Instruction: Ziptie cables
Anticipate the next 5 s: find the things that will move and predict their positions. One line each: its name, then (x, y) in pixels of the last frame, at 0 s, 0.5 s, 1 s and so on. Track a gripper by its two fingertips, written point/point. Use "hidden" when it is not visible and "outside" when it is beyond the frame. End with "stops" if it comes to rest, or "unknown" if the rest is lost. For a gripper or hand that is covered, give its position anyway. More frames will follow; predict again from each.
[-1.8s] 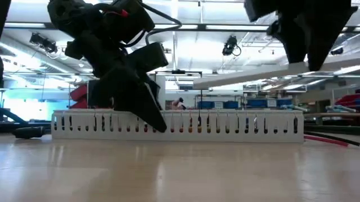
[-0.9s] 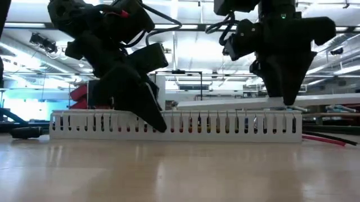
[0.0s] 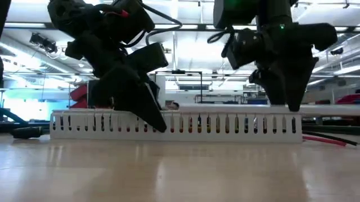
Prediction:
white slotted cable duct: (176, 126) (176, 126) (177, 126) (176, 126) (174, 126) (173, 125) (172, 125) (170, 126) (162, 126) (165, 126) (166, 126)
long white duct cover: (276, 109) (276, 111) (276, 111) (275, 111) (273, 111) (272, 110) (271, 111) (268, 112) (263, 111) stops
red and black cable bundle: (185, 132) (185, 132) (187, 132) (186, 132) (184, 132) (183, 131) (181, 131) (178, 131) (171, 131) (174, 131) (175, 131)
left gripper: (164, 132)/(161, 122) (164, 132)/(165, 121) (167, 108)/(172, 101) (182, 79)/(188, 76) (194, 84)/(197, 80) (191, 95)/(193, 91) (191, 108)/(195, 105) (192, 106)/(196, 103) (194, 96)/(197, 91) (194, 95)/(197, 91) (187, 99)/(190, 95)
right gripper: (294, 111)/(278, 108) (293, 113)/(277, 109) (294, 113)/(278, 110) (292, 113)/(276, 110) (290, 112)/(275, 110) (286, 111)/(272, 109) (285, 111)/(271, 109) (278, 112)/(267, 110) (271, 112)/(261, 110) stops

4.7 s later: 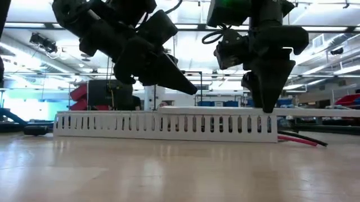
white slotted cable duct: (166, 126) (166, 126) (165, 126) (165, 126) (168, 124) (171, 124) (173, 125) (176, 126) (171, 126) stops
red and black cable bundle: (175, 131) (175, 131) (174, 132) (174, 132) (178, 131) (181, 131) (183, 132) (187, 132) (180, 132) stops
left gripper: (193, 95)/(197, 90) (182, 102)/(186, 98) (170, 110)/(174, 106) (159, 117)/(163, 113) (161, 114)/(165, 111) (167, 112)/(170, 108) (178, 110)/(182, 107) (184, 109)/(187, 107) stops
right gripper: (268, 113)/(260, 110) (269, 113)/(261, 110) (271, 112)/(262, 110) (273, 112)/(263, 109) (275, 110)/(265, 108) (277, 109)/(267, 108) (277, 111)/(268, 109) (280, 111)/(270, 110) (270, 110)/(261, 109) (261, 108)/(258, 107) (261, 109)/(258, 108)

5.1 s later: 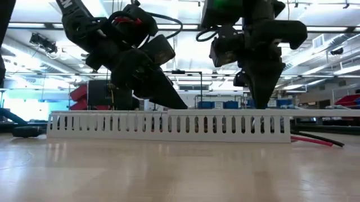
white slotted cable duct: (170, 126) (170, 126) (170, 126) (170, 125) (172, 125) (177, 126) stops
red and black cable bundle: (178, 132) (178, 132) (178, 132) (178, 131) (179, 131) (187, 132) stops
left gripper: (184, 110)/(188, 108) (184, 110)/(188, 108) (184, 110)/(188, 108) (184, 110)/(187, 108) (185, 109)/(189, 107) (185, 89)/(190, 83) (129, 54)/(138, 38) (107, 73)/(122, 63) (123, 92)/(143, 97) (121, 113)/(141, 113) (117, 130)/(133, 118)
right gripper: (262, 109)/(259, 108) (268, 101)/(265, 101) (275, 93)/(272, 93) (264, 88)/(261, 87) (248, 83)/(245, 82) (253, 75)/(248, 74) (245, 57)/(243, 57) (197, 66)/(244, 67) (194, 85)/(242, 82) (199, 94)/(246, 86) (203, 101)/(250, 88)

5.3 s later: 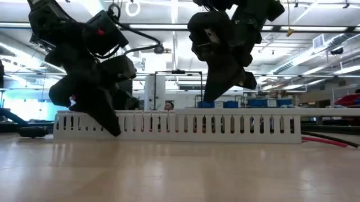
white slotted cable duct: (178, 126) (178, 126) (177, 126) (177, 126) (176, 126) (172, 125) (169, 125) (169, 125) stops
red and black cable bundle: (188, 132) (188, 132) (187, 132) (187, 132) (186, 132) (180, 131) (175, 131) (175, 131) (174, 131) (170, 131) (174, 132)
left gripper: (118, 136)/(129, 123) (118, 136)/(126, 124) (117, 136)/(125, 124) (116, 136)/(124, 124) (116, 136)/(124, 124) (123, 130)/(131, 120) (142, 121)/(145, 115) (161, 123)/(156, 116) (166, 126)/(159, 118) (163, 126)/(158, 118) (160, 126)/(156, 117)
right gripper: (206, 103)/(253, 89) (199, 108)/(249, 95) (199, 107)/(248, 95) (208, 101)/(253, 88) (201, 108)/(246, 95) (190, 109)/(237, 99) (187, 109)/(235, 100) (187, 109)/(235, 100) (187, 109)/(235, 100) (187, 109)/(234, 100) (185, 107)/(231, 99)

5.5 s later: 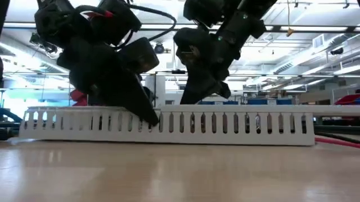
white slotted cable duct: (168, 125) (165, 125) (159, 127) (157, 127) (156, 127) stops
long white duct cover: (267, 109) (261, 103) (262, 108) (262, 109) (262, 109) (262, 109) (261, 109) (257, 109) (250, 109) (246, 108) (246, 108)
red and black cable bundle: (177, 132) (174, 133) (170, 134) (169, 134) stops
left gripper: (156, 125)/(154, 116) (138, 125)/(143, 112) (142, 128)/(144, 116) (141, 130)/(144, 117) (140, 132)/(144, 118) (139, 134)/(144, 119) (139, 134)/(143, 119) (137, 134)/(142, 119) (127, 129)/(139, 116) (106, 125)/(137, 113) (88, 140)/(137, 119)
right gripper: (183, 105)/(228, 98) (178, 99)/(227, 96) (192, 104)/(236, 95) (183, 96)/(227, 90) (173, 89)/(218, 85) (172, 79)/(217, 77) (195, 89)/(237, 78) (194, 105)/(236, 91) (175, 105)/(222, 97) stops

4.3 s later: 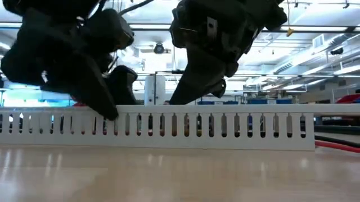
white slotted cable duct: (154, 128) (154, 128) (156, 128) (157, 128) (157, 128) (157, 128) (157, 128) (157, 128) (152, 127) (143, 127) (143, 127)
long white duct cover: (246, 108) (246, 108) (245, 108) (245, 108) (245, 108) (245, 108) (245, 108) (245, 108) (244, 108) (240, 110) (237, 110)
red and black cable bundle: (167, 135) (167, 135) (168, 135) (169, 135) (169, 135) (170, 135) (170, 135) (169, 135) (166, 134) (158, 134) (158, 134)
left gripper: (114, 120)/(137, 111) (96, 134)/(137, 117) (89, 141)/(137, 119) (89, 140)/(137, 119) (95, 138)/(137, 117) (103, 134)/(137, 114) (105, 134)/(137, 114) (106, 133)/(137, 114) (107, 132)/(134, 115) (107, 132)/(121, 118) (105, 136)/(133, 118)
right gripper: (173, 104)/(220, 97) (173, 104)/(220, 97) (172, 104)/(218, 98) (169, 104)/(211, 100) (167, 104)/(208, 102) (166, 104)/(208, 102) (166, 104)/(206, 102) (163, 98)/(201, 99) (162, 81)/(200, 86) (177, 102)/(214, 96) (161, 105)/(202, 103)

